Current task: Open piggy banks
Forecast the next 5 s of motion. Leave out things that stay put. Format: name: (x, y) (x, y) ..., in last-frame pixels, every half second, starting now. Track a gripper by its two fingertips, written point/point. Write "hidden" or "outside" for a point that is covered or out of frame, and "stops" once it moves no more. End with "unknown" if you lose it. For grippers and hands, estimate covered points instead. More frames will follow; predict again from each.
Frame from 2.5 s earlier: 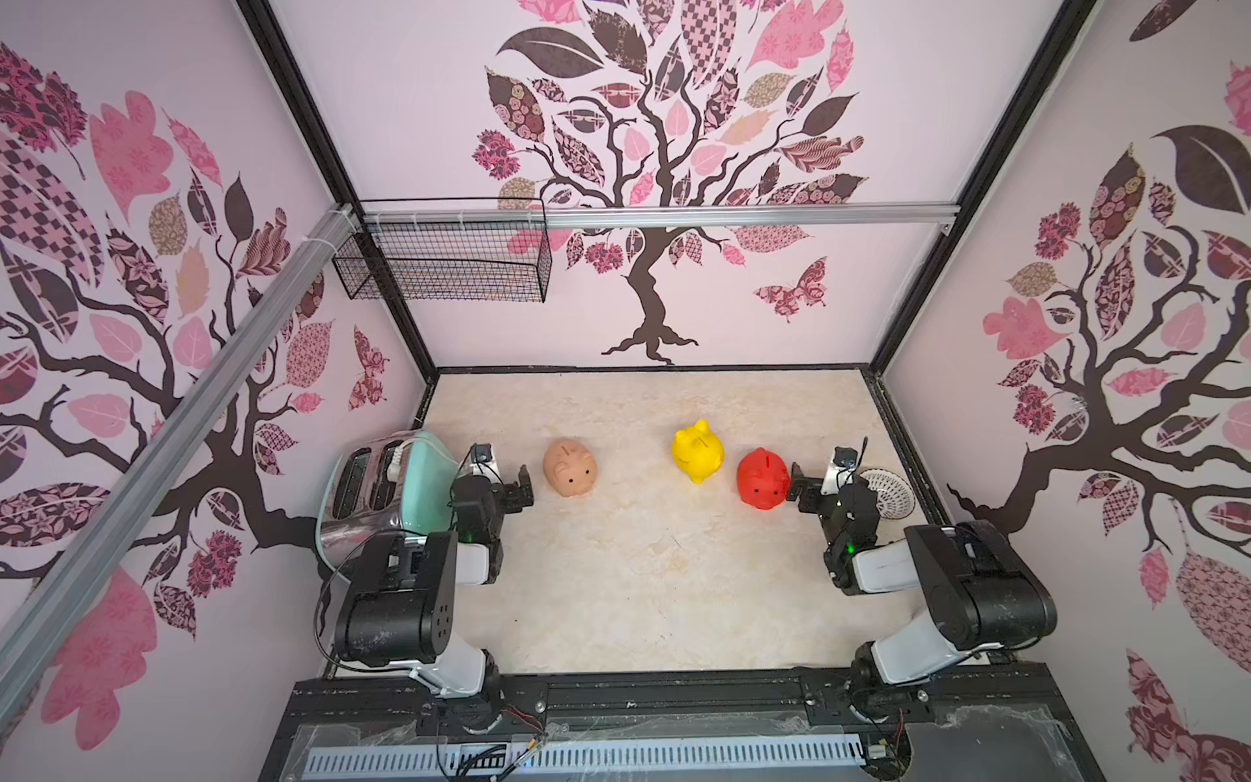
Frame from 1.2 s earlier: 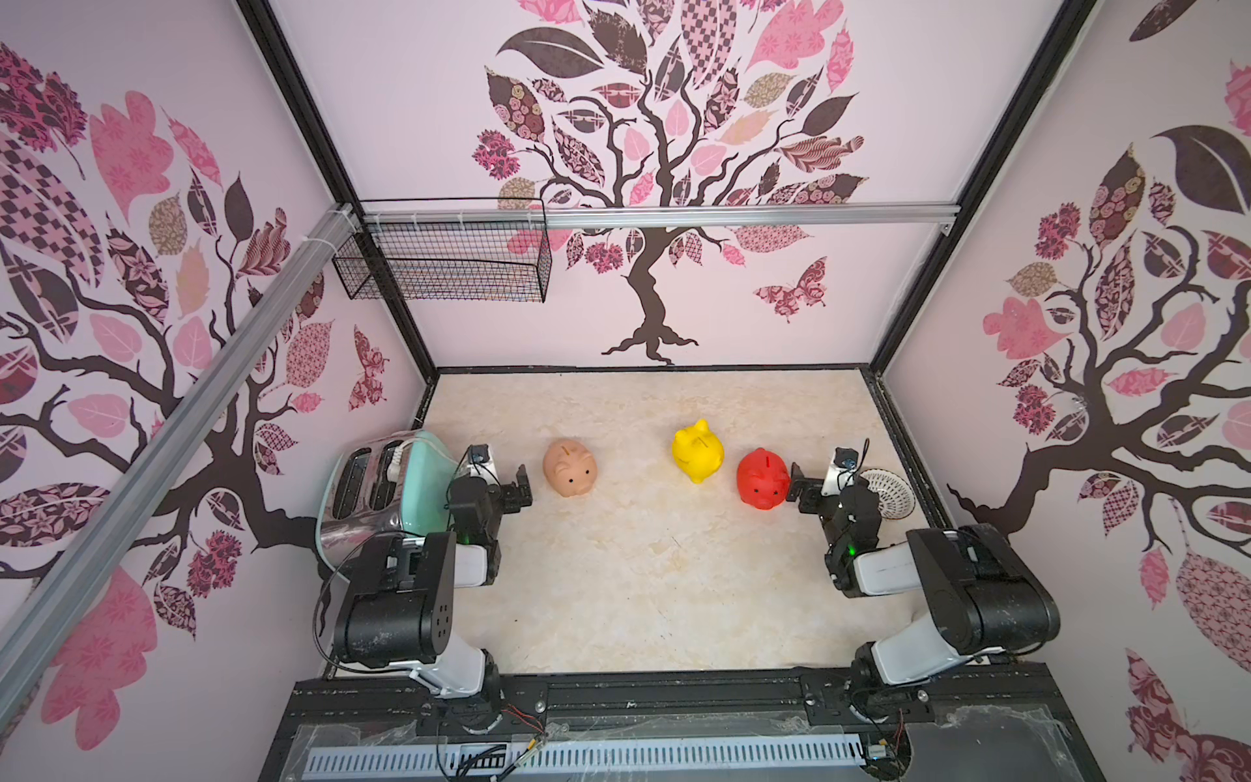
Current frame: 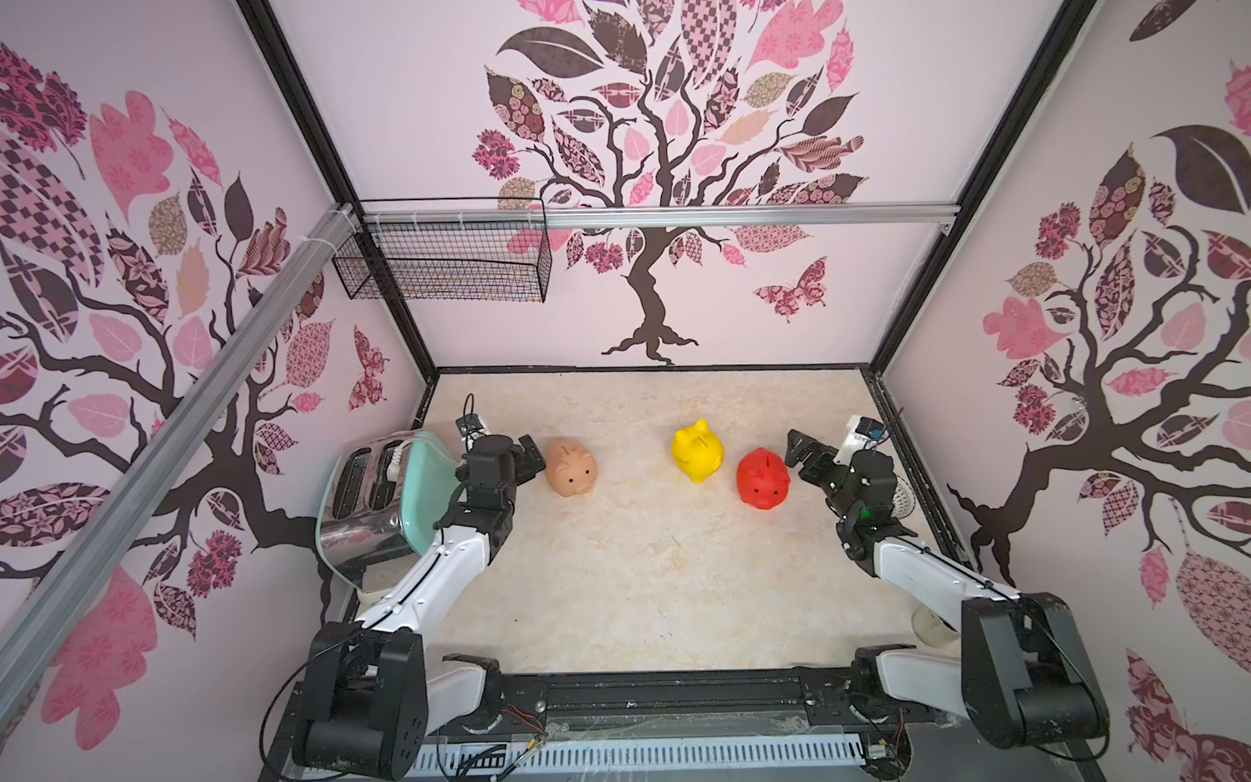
peach piggy bank: (569, 467) (569, 467) (569, 467) (573, 468) (577, 469) (593, 474) (617, 482) (632, 487) stops
robot's left gripper: (483, 459)/(527, 437) (504, 458)/(547, 439) (517, 449)/(556, 431) (528, 454)/(565, 433) (544, 456)/(582, 438) (562, 457)/(598, 445) (595, 463)/(633, 460) (605, 466)/(645, 467) (548, 460)/(592, 449) (538, 470)/(580, 452) (554, 461)/(596, 446)
robot's right gripper: (789, 432)/(825, 448) (709, 442)/(742, 440) (670, 471)/(702, 458) (671, 475)/(703, 460) (671, 474)/(703, 459) (689, 466)/(727, 455) (715, 453)/(757, 448) (711, 467)/(751, 464) (691, 472)/(726, 468) (676, 478)/(701, 474) (653, 478)/(674, 473)

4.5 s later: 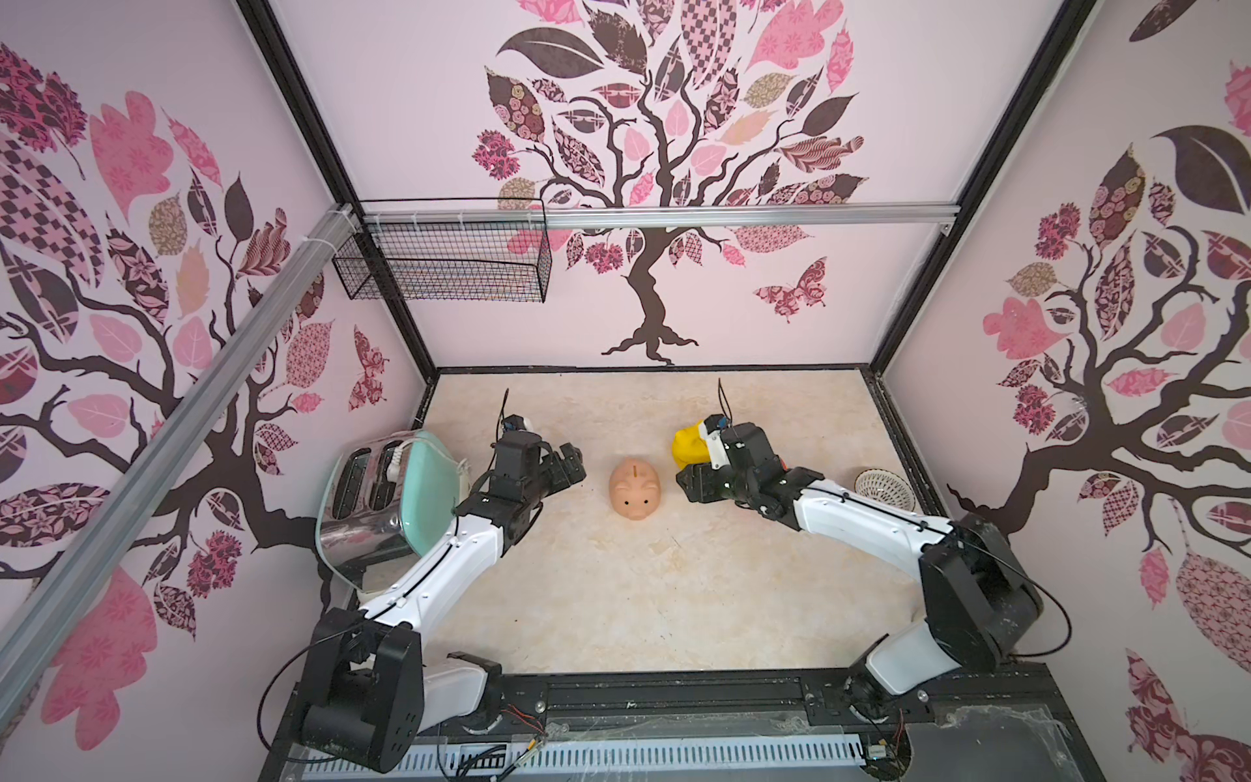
peach piggy bank: (635, 489) (635, 489) (628, 495) (628, 495) (628, 495) (628, 496) (630, 498) (635, 500) (640, 503) (647, 507) (654, 513)
robot's left gripper: (538, 470)/(580, 452) (554, 461)/(596, 446) (574, 455)/(617, 447) (601, 463)/(645, 466) (607, 470)/(653, 478) (607, 475)/(653, 487) (605, 481)/(650, 495) (605, 482)/(650, 496) (609, 484)/(651, 495) (627, 495)/(668, 501) (628, 504)/(673, 509)
robot's right gripper: (676, 478)/(701, 474) (653, 478)/(674, 473) (642, 501)/(658, 496) (690, 499)/(722, 493) (709, 496)/(749, 493) (712, 495)/(755, 492) (712, 499)/(756, 496) (717, 504)/(761, 502) (720, 506)/(762, 507) (716, 522)/(755, 527) (704, 526)/(735, 536)

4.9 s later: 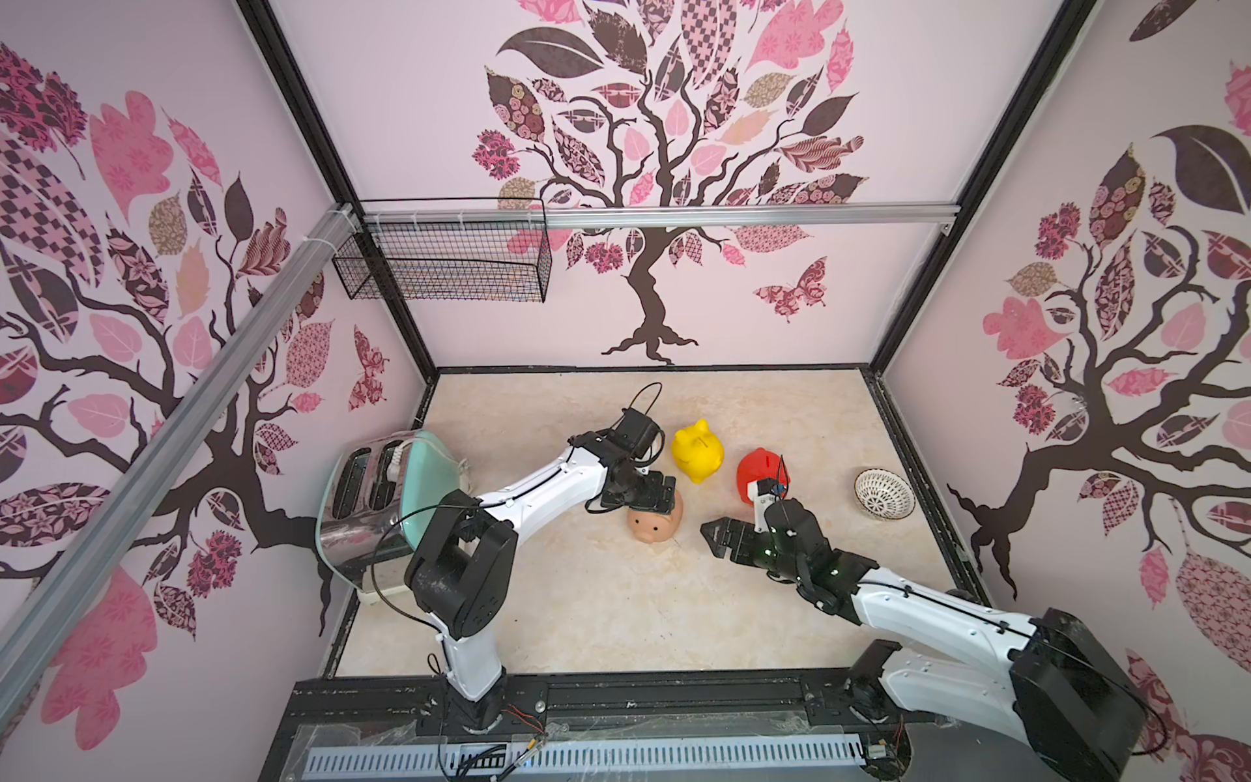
robot's left gripper: (630, 501)/(672, 505) (627, 499)/(674, 513) (627, 501)/(673, 520) (623, 508)/(669, 528) (625, 505)/(669, 526) (625, 503)/(669, 523) (625, 505)/(669, 525) (628, 505)/(669, 524) (630, 505)/(669, 522) (630, 513)/(670, 519) (634, 526)/(669, 521)

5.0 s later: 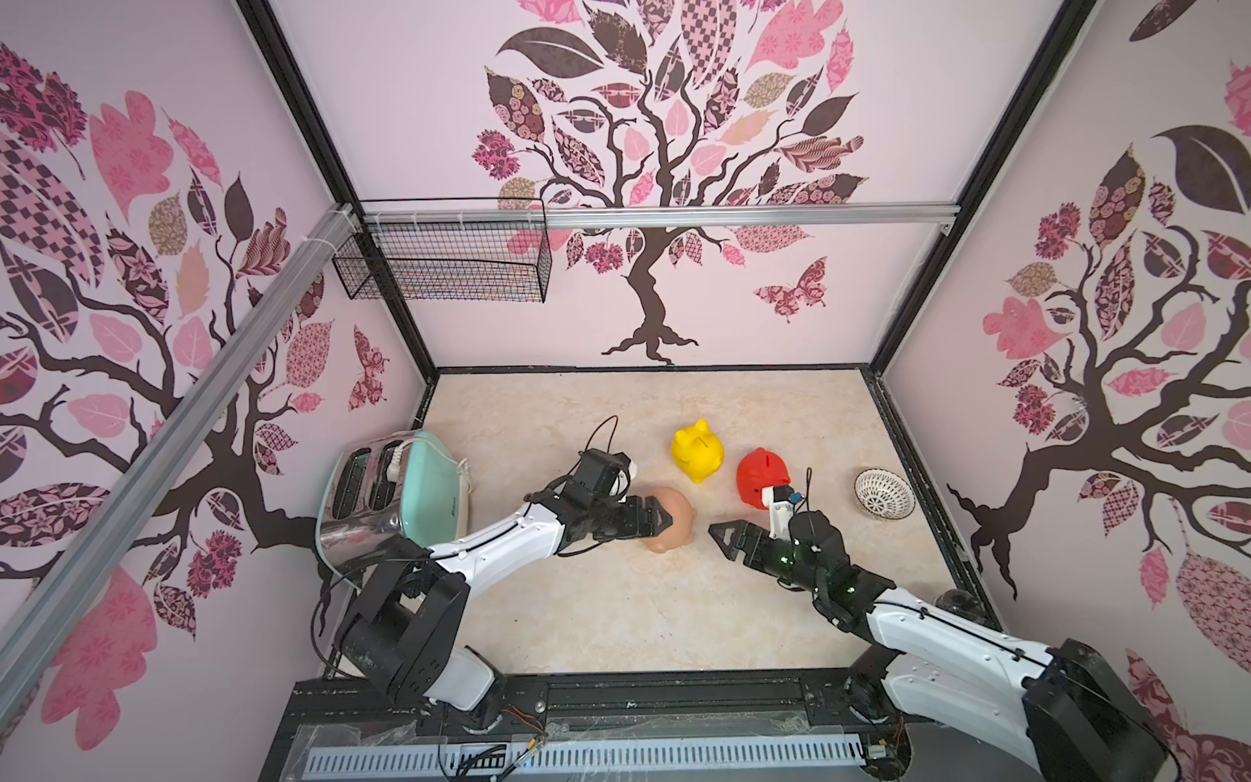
peach piggy bank: (665, 518) (652, 516) (650, 516) (650, 516) (649, 516) (647, 516) (635, 516) (629, 517) (633, 518) (637, 516) (659, 520)
robot's left gripper: (634, 526)/(669, 521) (626, 530)/(654, 518) (621, 533)/(651, 518) (619, 528)/(651, 514) (618, 526)/(651, 514) (619, 535)/(649, 522) (601, 533)/(628, 515) (592, 522)/(624, 506) (605, 520)/(638, 507) (612, 508)/(648, 499) (635, 508)/(670, 506)
robot's right gripper: (710, 528)/(736, 539) (705, 524)/(726, 537) (677, 515)/(699, 528) (672, 518)/(694, 531) (671, 517)/(693, 530) (674, 515)/(697, 526) (671, 520)/(695, 530) (682, 516)/(710, 521) (700, 526)/(730, 529) (713, 531)/(745, 534) (713, 536)/(744, 539)

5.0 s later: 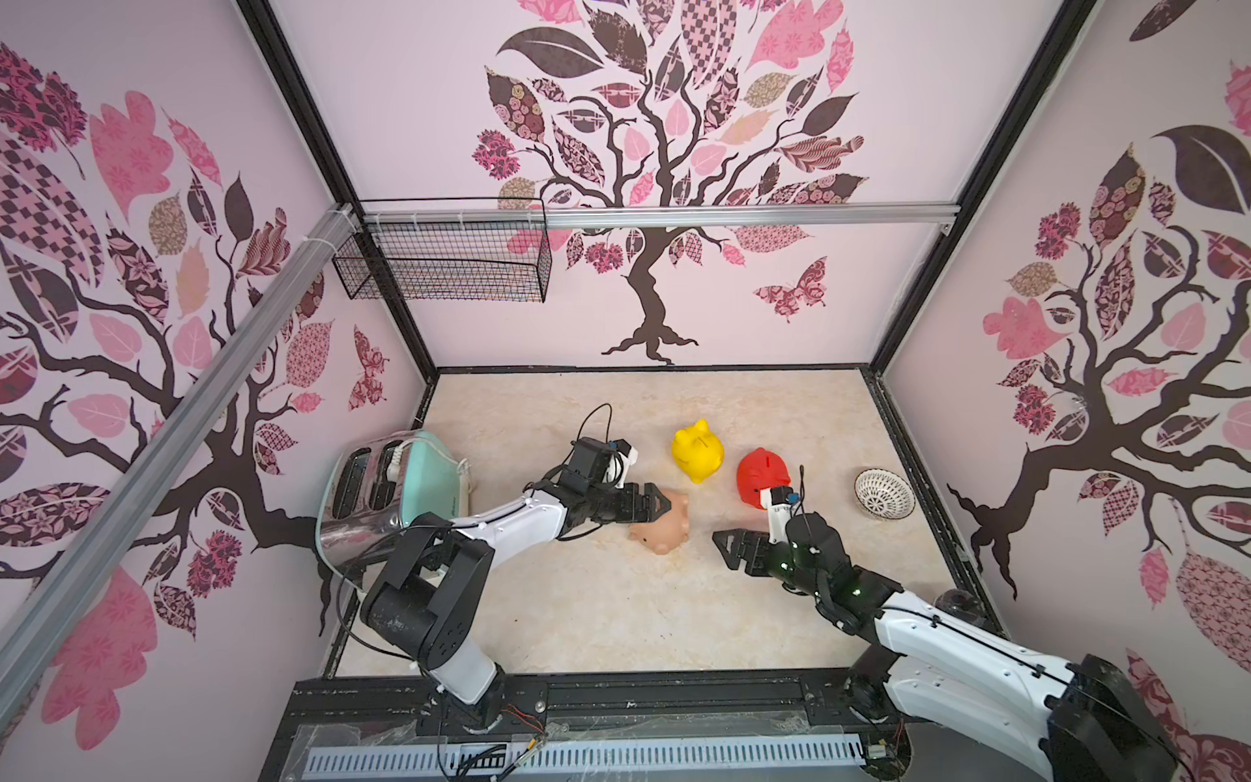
robot's right gripper: (713, 536)/(744, 539) (706, 530)/(730, 535) (692, 539)/(713, 543) (685, 543)/(705, 546) (718, 537)/(731, 542) (703, 533)/(709, 536) (695, 530)/(699, 533) stops

